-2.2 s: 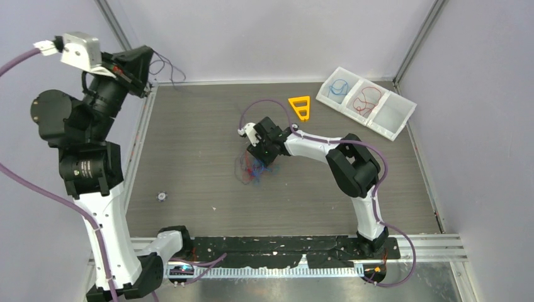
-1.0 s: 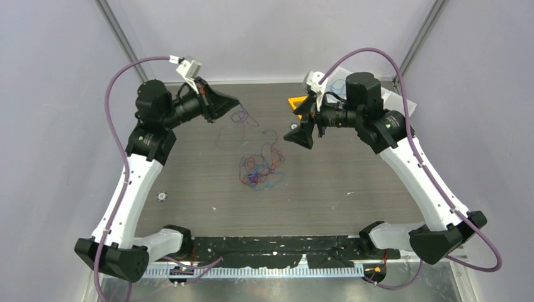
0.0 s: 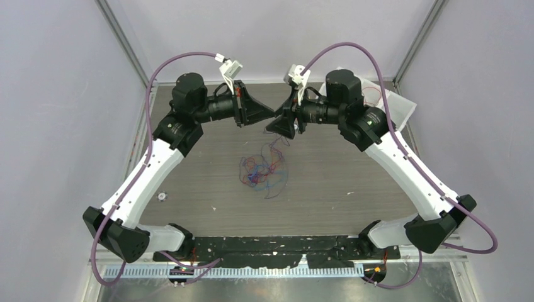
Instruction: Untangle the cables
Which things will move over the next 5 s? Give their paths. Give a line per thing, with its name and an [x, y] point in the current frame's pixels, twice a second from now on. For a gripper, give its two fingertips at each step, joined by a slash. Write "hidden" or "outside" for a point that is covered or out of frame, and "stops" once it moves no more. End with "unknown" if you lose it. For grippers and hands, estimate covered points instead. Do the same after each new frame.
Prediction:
purple cable: [275, 164] [298, 146] [356, 120] [396, 101] [406, 91] [408, 85] [408, 74] [412, 74] [414, 81] [403, 96] [396, 106]
robot's left gripper: [275, 112]/[275, 112] [271, 107]/[278, 117] [255, 102]/[268, 113] [248, 109]/[263, 120] [243, 112]/[259, 121] [242, 112]/[257, 121] [241, 116]/[257, 125] stops
robot's right gripper: [267, 128]/[273, 114] [282, 119]/[282, 118] [366, 93]/[367, 93] [398, 85]/[399, 85] [414, 58]/[415, 58] [415, 54]/[416, 54] [411, 46]/[412, 46] [413, 46]/[414, 46] [415, 56]/[416, 56] [408, 79]/[409, 79] [396, 90]/[397, 90]

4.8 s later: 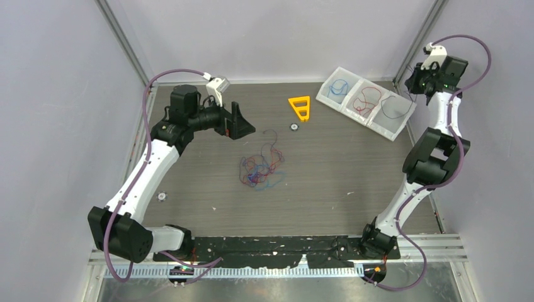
purple cable: [399, 103] [391, 113] [389, 118] stops
purple cable: [257, 170] [257, 170] [257, 170] [257, 170] [257, 170] [257, 170] [257, 170] [254, 159] [232, 135] [201, 108] [229, 120]
purple cable: [265, 160] [265, 160] [265, 160] [265, 160] [265, 160] [265, 160] [265, 160] [269, 156] [276, 150] [284, 157] [286, 157]
red cable: [262, 167] [262, 167] [262, 167] [262, 167] [262, 167] [262, 167] [262, 167] [266, 160] [275, 156] [287, 164] [287, 164]
blue cable: [263, 175] [263, 175] [263, 175] [263, 175] [263, 175] [263, 175] [263, 175] [266, 168] [272, 164] [289, 167] [288, 168]
robot's left gripper: [239, 120]/[255, 128] [239, 121]/[255, 129] [239, 123]/[255, 130] [238, 123]/[254, 130] [226, 137]/[243, 145] [237, 171]/[246, 170] [245, 165]/[249, 164] [236, 152]/[237, 152] [205, 113]/[205, 113] [180, 70]/[180, 71] [221, 95]/[221, 96]
robot's right gripper: [405, 83]/[406, 83] [386, 106]/[386, 105] [389, 115]/[390, 115] [382, 117]/[396, 116] [376, 98]/[397, 94] [297, 150]/[307, 142] [266, 157]/[276, 151] [278, 154]/[278, 153] [297, 157]/[298, 156] [301, 158]/[306, 154] [299, 133]/[312, 116]

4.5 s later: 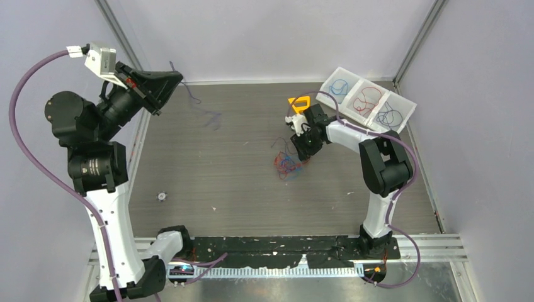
purple cable: [199, 105] [232, 122] [261, 139] [282, 153] [307, 145] [345, 126] [380, 107] [408, 92] [393, 112] [390, 119] [389, 120]
robot's left gripper: [181, 71]/[181, 71] [225, 98]/[225, 98] [265, 118]/[265, 119] [279, 126]/[279, 126] [278, 120]/[278, 125] [251, 109]/[262, 127] [250, 118]/[263, 133] [244, 120]/[259, 133] [243, 121]/[258, 133] stops
robot's right gripper: [301, 159]/[306, 155] [300, 132]/[313, 114] [280, 135]/[286, 109] [269, 143]/[271, 115] [275, 129]/[275, 128] [362, 92]/[362, 91] [406, 73]/[407, 73] [409, 69]/[410, 68] [394, 95]/[395, 95] [386, 112]/[387, 112] [381, 115]/[389, 114]

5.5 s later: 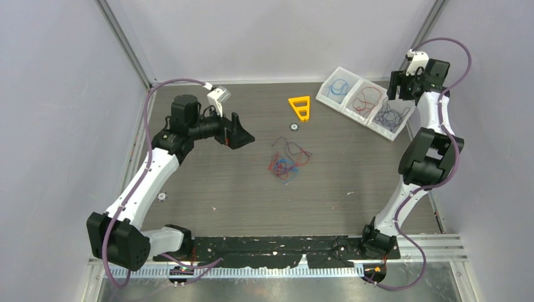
robot's left gripper: [239, 128]/[254, 137] [239, 140]/[254, 147] [237, 139]/[253, 146] [237, 139]/[253, 147] [236, 138]/[253, 145] [235, 131]/[251, 140] [260, 146]/[270, 144] [274, 138]/[284, 134] [264, 143]/[271, 140] [271, 156]/[278, 153] [276, 157]/[276, 157]
robot's right gripper: [387, 94]/[407, 92] [382, 93]/[394, 92] [381, 100]/[389, 100] [393, 100]/[395, 100] [386, 101]/[402, 101] [354, 91]/[371, 81] [293, 153]/[300, 144] [283, 158]/[291, 151] [288, 167]/[294, 159] stops

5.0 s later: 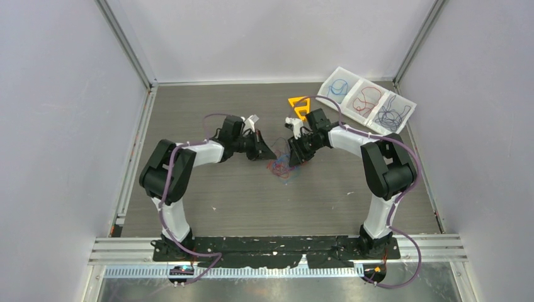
purple cable: [285, 157] [275, 145] [233, 112] [201, 90] [170, 68] [227, 127] [259, 156] [260, 158] [261, 159] [263, 160] [258, 165]
red cable: [284, 165] [289, 160] [285, 168] [290, 173] [295, 178] stops
blue cable: [286, 167] [291, 164] [290, 165] [292, 169] [294, 173] stops
robot's left gripper: [276, 156]/[276, 156] [246, 120]/[246, 120] [196, 68]/[196, 68] [185, 43]/[185, 44] [157, 9]/[157, 10] [206, 81]/[207, 81] [245, 144]/[245, 144] [253, 139]/[254, 139] [252, 149]/[252, 149] [249, 155]/[250, 154] [248, 156]/[249, 156]
robot's right gripper: [290, 165]/[293, 163] [297, 167]/[297, 167] [298, 168]/[298, 168] [302, 171]/[302, 170] [304, 172]/[306, 170] [294, 159]/[303, 146] [289, 157]/[299, 145] [276, 150]/[286, 138] [256, 158]/[265, 144] [245, 167]/[256, 151] [250, 160]/[251, 159]

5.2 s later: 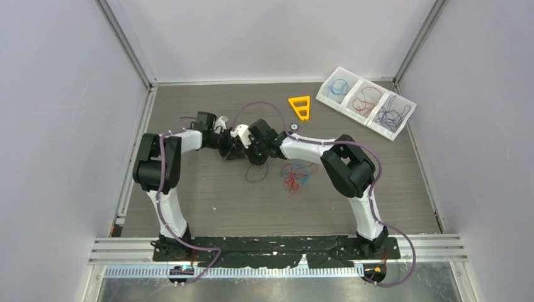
purple cable: [256, 167] [295, 134] [345, 112] [389, 95] [393, 102] [391, 113] stops
robot's left gripper: [245, 156]/[249, 152] [229, 130]/[240, 124] [233, 129]/[246, 127] [233, 131]/[246, 131] [231, 129]/[245, 130] [230, 131]/[245, 131] [230, 131]/[245, 131] [231, 134]/[246, 135] [268, 173]/[273, 174] [283, 182]/[292, 185] [288, 178]/[298, 180]
robot's right gripper: [252, 161]/[253, 161] [285, 118]/[286, 118] [362, 85]/[363, 84] [385, 85]/[385, 85] [393, 93]/[394, 93] [394, 112]/[395, 111] [384, 122]/[395, 112] [380, 113]/[395, 101] [305, 172]/[312, 163] [295, 184]/[301, 177] [296, 184]/[300, 181]

